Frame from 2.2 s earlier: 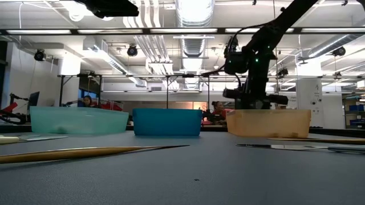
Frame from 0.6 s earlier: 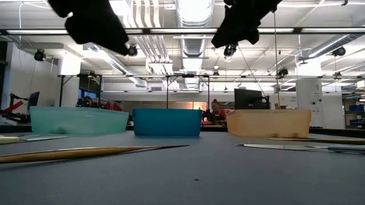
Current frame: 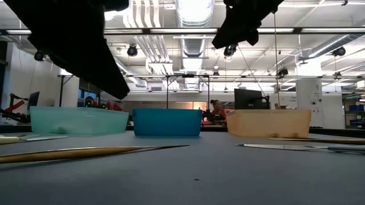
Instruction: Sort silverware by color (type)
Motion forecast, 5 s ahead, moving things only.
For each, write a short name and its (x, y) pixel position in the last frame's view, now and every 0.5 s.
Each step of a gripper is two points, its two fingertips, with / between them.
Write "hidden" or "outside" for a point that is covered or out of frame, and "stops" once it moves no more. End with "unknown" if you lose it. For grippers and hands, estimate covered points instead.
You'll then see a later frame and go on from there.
gold-handled knife: (86, 153) (86, 153) (89, 152) (92, 151) (96, 150) (111, 93) (121, 36) (133, 14) (141, 20) (146, 20) (155, 22)
robot's left gripper: (124, 94)/(125, 91) (118, 124)/(121, 127) (112, 147)/(117, 155) (109, 153)/(111, 157) (111, 152)/(112, 152) (119, 92)/(119, 92) (132, 18)/(132, 18) (135, 12)/(135, 12) (145, 18)/(145, 18) (150, 17)/(150, 17) (159, 19)/(159, 19)
robot's right gripper: (214, 45)/(216, 48) (216, 49)/(217, 51) (219, 56)/(220, 58) (219, 56)/(220, 58) (221, 60)/(222, 62) (213, 55)/(215, 58) (203, 45)/(204, 49) (187, 3)/(188, 9) outside/(176, 4) (175, 6)/(178, 17) (176, 7)/(177, 14)

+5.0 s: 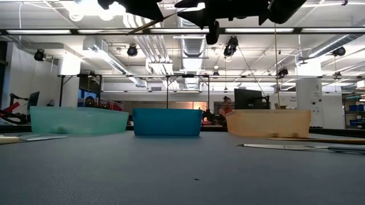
gold-handled knife: (155, 22) (154, 77) (168, 121) (197, 139) (197, 139) (197, 139) (197, 139) (197, 139) (193, 139) (187, 124) hidden
robot's left gripper: (159, 19)/(159, 19) (158, 19)/(160, 18) (147, 11)/(155, 12) (145, 58)/(144, 60) (170, 62)/(169, 62) (199, 105)/(199, 109) (195, 125)/(195, 129) (191, 136)/(190, 141) (189, 148)/(189, 149) (188, 133)/(188, 133) (172, 43)/(172, 43)
robot's right gripper: (176, 7)/(177, 14) (175, 8)/(175, 8) (174, 17)/(174, 17) (183, 31)/(183, 32) (204, 18)/(204, 18) (221, 10)/(221, 10) (227, 19)/(227, 20) (230, 26)/(230, 27) (230, 27)/(230, 27) (232, 26)/(232, 27) (237, 17)/(237, 17)

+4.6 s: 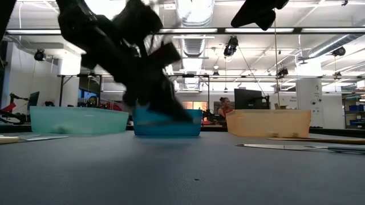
gold-handled knife: (185, 121) hidden hidden hidden hidden hidden hidden (170, 7) (165, 28) (160, 58) (157, 75)
robot's left gripper: (190, 117)/(190, 118) (165, 15)/(165, 15) outside outside outside outside outside outside (130, 5)/(131, 1) (122, 2)/outside (120, 4)/(123, 0)
robot's right gripper: (234, 26)/(234, 27) (234, 11)/(234, 11) outside outside outside outside outside outside (163, 18)/(163, 18) (158, 47)/(159, 47) (157, 70)/(157, 70)

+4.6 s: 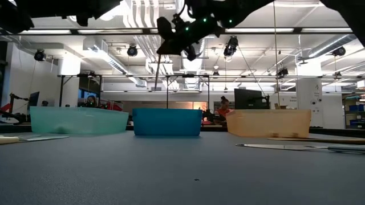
gold-handled knife: (159, 64) (157, 78) (155, 92) (153, 104) (153, 107) (153, 109) hidden hidden hidden hidden hidden
robot's left gripper: (120, 2)/outside (120, 4)/(123, 0) (121, 6)/(124, 3) (121, 6)/(124, 3) (122, 6)/(124, 3) (122, 6)/(124, 3) (122, 6)/(124, 3) (122, 6)/(124, 3) (122, 6)/(124, 3) (136, 17)/(138, 12) (152, 35)/(154, 28)
robot's right gripper: (158, 52)/(158, 52) (157, 74)/(157, 75) (155, 85)/(155, 85) (153, 94)/(153, 94) (153, 98)/(153, 98) (153, 98)/(153, 98) (152, 97)/(154, 99) (152, 97)/(155, 99) (156, 72)/(158, 74) (178, 27)/(179, 29) (194, 11)/(194, 13)

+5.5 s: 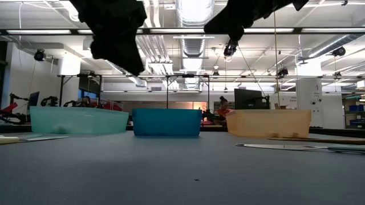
robot's left gripper: (138, 74)/(142, 71) (97, 88)/(101, 86) (38, 93)/(43, 91) (7, 104)/(13, 104) (12, 121)/(19, 122) (19, 124)/(29, 125) (15, 129)/(25, 129) (11, 135)/(21, 135) (11, 142)/(21, 142) (13, 142)/(18, 142) (15, 142)/(16, 142)

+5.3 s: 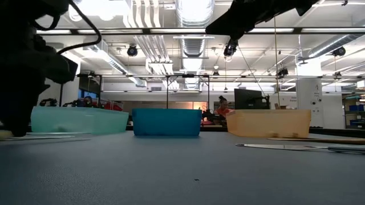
cream-handled knife: (27, 134) (45, 98) (58, 91) (70, 91) (83, 91) (82, 97) (81, 103) (79, 109) (78, 115) (78, 117) (78, 119)
robot's left gripper: (20, 134)/(20, 134) (48, 99)/(48, 99) (81, 84)/(82, 84) (86, 93)/(86, 93) (92, 90)/(92, 90) (84, 103)/(84, 103) (85, 104)/(85, 104) (84, 109)/(84, 109) (82, 115)/(82, 115) (83, 115)/(84, 115) (82, 118)/(83, 118)
robot's right gripper: (207, 31)/(206, 32) (207, 31)/(206, 32) (207, 31)/(206, 32) (207, 31)/(206, 32) (207, 31)/(206, 32) (208, 34)/(208, 35) (209, 35)/(208, 36) (209, 36)/(209, 37) stops

